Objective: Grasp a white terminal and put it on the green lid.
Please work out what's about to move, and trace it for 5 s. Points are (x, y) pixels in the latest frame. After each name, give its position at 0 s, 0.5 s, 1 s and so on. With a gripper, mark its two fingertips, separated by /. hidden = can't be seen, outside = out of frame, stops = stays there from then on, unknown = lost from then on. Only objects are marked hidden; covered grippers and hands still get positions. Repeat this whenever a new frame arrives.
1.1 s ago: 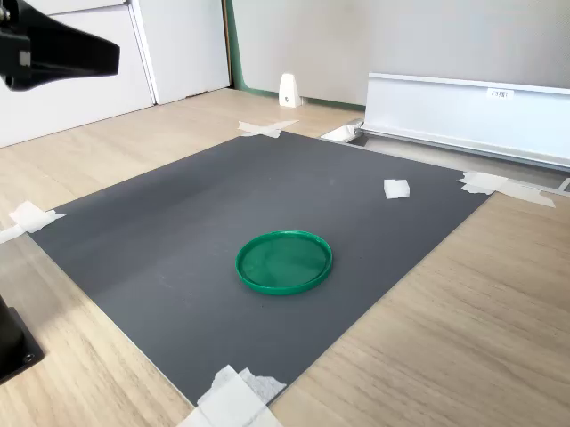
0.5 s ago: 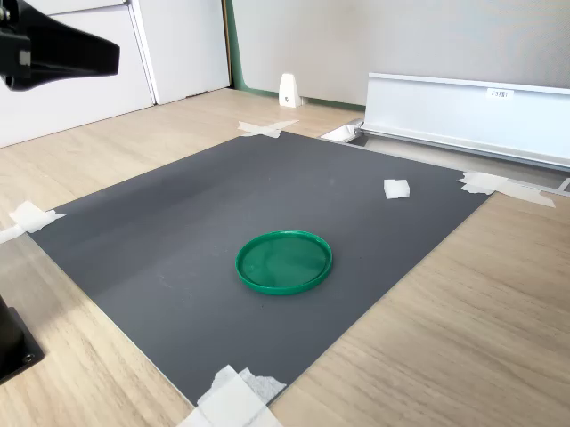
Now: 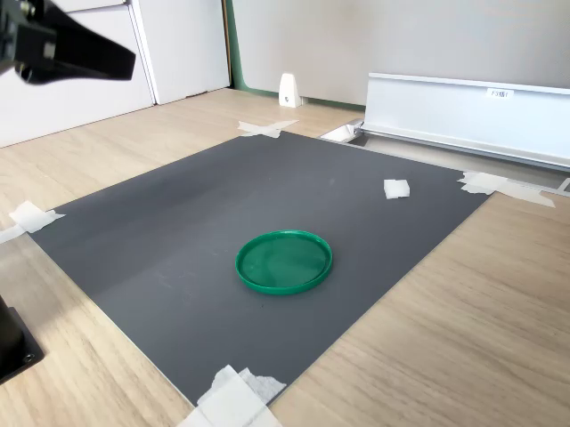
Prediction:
white terminal block: (396, 189) (396, 189) (396, 189) (396, 189) (396, 189) (396, 189) (396, 189) (391, 182) (383, 173) (310, 91) (270, 141)
gripper: (127, 58)/(127, 58) (165, 38)/(165, 38) (208, 23)/(228, 22) (261, 16)/(334, 9) (336, 92)/(411, 89) (347, 145)/(414, 141) (358, 179)/(423, 177) (364, 188)/(423, 185) (368, 185)/(394, 185) (308, 62)/(339, 59) (246, 149)/(278, 145)

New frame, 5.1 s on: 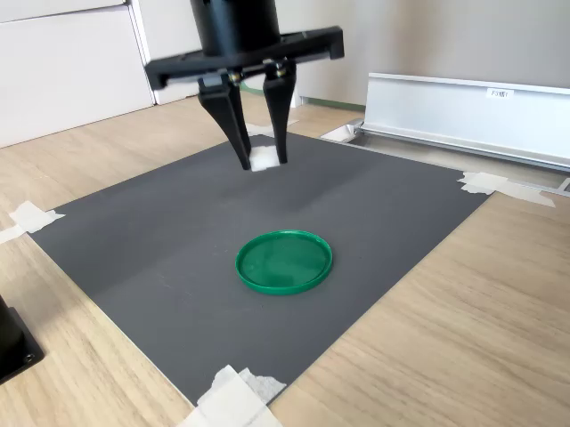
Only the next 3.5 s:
white terminal block: (265, 158) (272, 201) (279, 244) (276, 255) (271, 257) stops
gripper: (253, 161)/(284, 157) (274, 218)/(306, 215) (263, 252)/(294, 250) (255, 254)/(291, 254) (250, 179)/(321, 169) outside outside (106, 32)/(106, 31)

